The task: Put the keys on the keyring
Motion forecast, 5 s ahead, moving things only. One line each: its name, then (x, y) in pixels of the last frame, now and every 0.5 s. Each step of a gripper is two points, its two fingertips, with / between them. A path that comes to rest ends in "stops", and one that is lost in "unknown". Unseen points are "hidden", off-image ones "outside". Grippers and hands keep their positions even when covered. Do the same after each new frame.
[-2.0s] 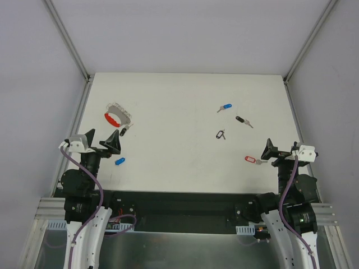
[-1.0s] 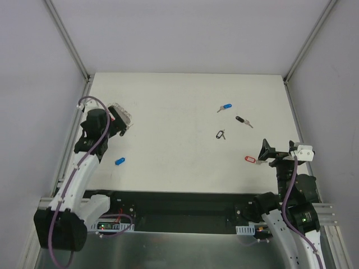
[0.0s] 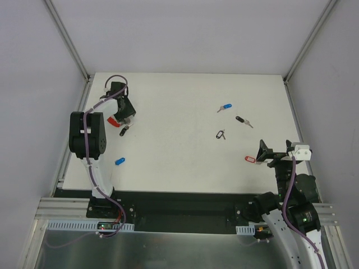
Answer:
metal keyring holder with red handle: (120, 116) (145, 122) (170, 129) (182, 140) (183, 154) (181, 156) (181, 156) (181, 156) (181, 156) hidden (176, 155)
robot's left gripper: (126, 119)/(133, 115) (142, 109)/(142, 109) (176, 130)/(176, 130) (176, 163)/(176, 163) (169, 164)/(175, 166) (146, 145)/(166, 146) (122, 140)/(143, 141) (116, 142)/(137, 144) stops
robot's right gripper: (262, 140)/(286, 140) (261, 140)/(285, 140) (260, 140)/(284, 139) (259, 140)/(284, 138) (241, 145)/(261, 140) (213, 151)/(229, 145) (177, 161)/(192, 153) (179, 155)/(194, 149) (180, 164)/(194, 158) (157, 175)/(169, 164) (180, 149)/(194, 143)

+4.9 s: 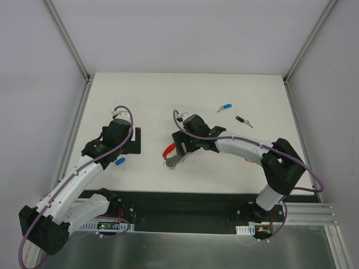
metal keyring holder with red handle: (176, 155) (176, 155) hidden hidden (171, 150) stops
robot's left gripper: (116, 144)/(137, 145) (116, 144)/(137, 145) (116, 144)/(138, 145) (116, 143)/(137, 145) (113, 140)/(135, 141) (128, 141)/(147, 143) (166, 134)/(180, 136) (180, 137)/(186, 137) (183, 141)/(185, 141) (184, 142)/(186, 142) (185, 140)/(188, 140)
robot's right gripper: (177, 152)/(192, 145) (179, 154)/(193, 147) (168, 169)/(181, 160) (158, 171)/(170, 161) (164, 165)/(177, 155) (190, 144)/(201, 140) (200, 142)/(211, 139) stops

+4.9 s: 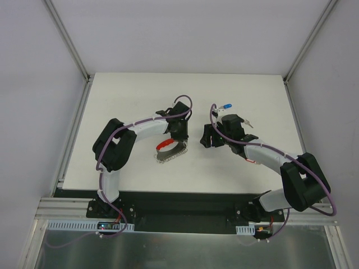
metal keyring holder with red handle: (171, 150) (171, 150) (171, 150) (170, 151) (169, 151) (169, 150) (169, 150) (169, 150) (168, 149) (173, 147) (184, 144)
robot's left gripper: (185, 140)/(188, 140) (186, 140)/(188, 139) (187, 142)/(190, 142) (184, 146)/(189, 146) (176, 144)/(183, 145) (170, 147)/(178, 148) (170, 147)/(178, 147) (170, 147)/(178, 147) (166, 145)/(174, 146) (166, 140)/(174, 144) (169, 126)/(177, 134)
robot's right gripper: (201, 141)/(211, 138) (201, 141)/(211, 139) (200, 142)/(210, 139) (197, 145)/(206, 143) (189, 144)/(196, 142) (186, 143)/(188, 143) (185, 144)/(186, 144) (186, 144)/(186, 144) (180, 143)/(180, 143) (178, 138)/(178, 138) (181, 128)/(181, 128)

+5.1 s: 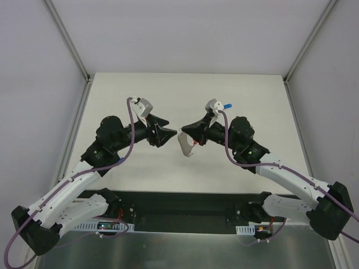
metal keyring holder with red handle: (187, 143) (179, 142) (176, 143) (184, 139) (187, 144) (184, 144) (179, 144) (179, 142) (169, 145) (164, 153) (165, 155)
robot's left gripper: (169, 121)/(177, 130) (178, 126)/(179, 133) (182, 130)/(182, 134) (182, 130)/(183, 135) (178, 126)/(179, 133) (181, 130)/(182, 135) (182, 132)/(182, 133) (178, 132)/(178, 133) (170, 137)/(170, 137) (169, 144)/(169, 144) (169, 145)/(169, 145)
robot's right gripper: (182, 128)/(182, 128) (186, 125)/(186, 125) (184, 128)/(184, 128) (183, 128)/(183, 128) (183, 128)/(183, 128) (182, 129)/(182, 129) (181, 130)/(181, 130) (181, 134)/(182, 130) (184, 132)/(190, 123) (174, 145)/(178, 139) (170, 146)/(173, 141)

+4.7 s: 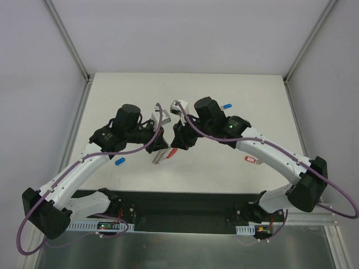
metal keyring holder with red handle: (165, 154) (165, 155) (164, 156) (171, 155) (177, 152) (179, 149) (180, 144) (178, 146) (177, 146) stops
robot's left gripper: (169, 145)/(169, 145) (169, 145)/(170, 145) (169, 145)/(169, 146) (164, 138)/(170, 149) (160, 137)/(168, 147) (161, 129)/(168, 137) (171, 134)/(173, 140) (173, 134)/(174, 139) (175, 135)/(175, 137) (175, 136)/(175, 136) (172, 137)/(172, 137)
robot's right gripper: (172, 145)/(175, 139) (169, 144)/(171, 141) (168, 144)/(168, 143) (171, 146)/(171, 146) (173, 140)/(173, 140) (177, 137)/(177, 137) (179, 134)/(179, 134) (179, 134)/(179, 134) (177, 135)/(177, 135) (177, 135)/(177, 135) (177, 137)/(179, 131)

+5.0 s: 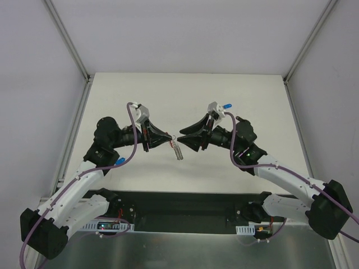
metal keyring holder with red handle: (174, 147) (170, 151) (167, 156) (167, 160) (163, 160) stops
robot's left gripper: (172, 136)/(172, 137) (167, 142)/(167, 142) (166, 148)/(167, 148) (166, 151)/(167, 151) (163, 150)/(163, 151) stops
robot's right gripper: (177, 138)/(180, 131) (182, 141)/(192, 127) (190, 141)/(203, 129) (193, 141)/(205, 127) (198, 132)/(214, 123) (226, 125)/(243, 128) (216, 131)/(231, 136) (199, 132)/(214, 134) (201, 133)/(215, 131) (222, 130)/(226, 127) (222, 134)/(226, 130)

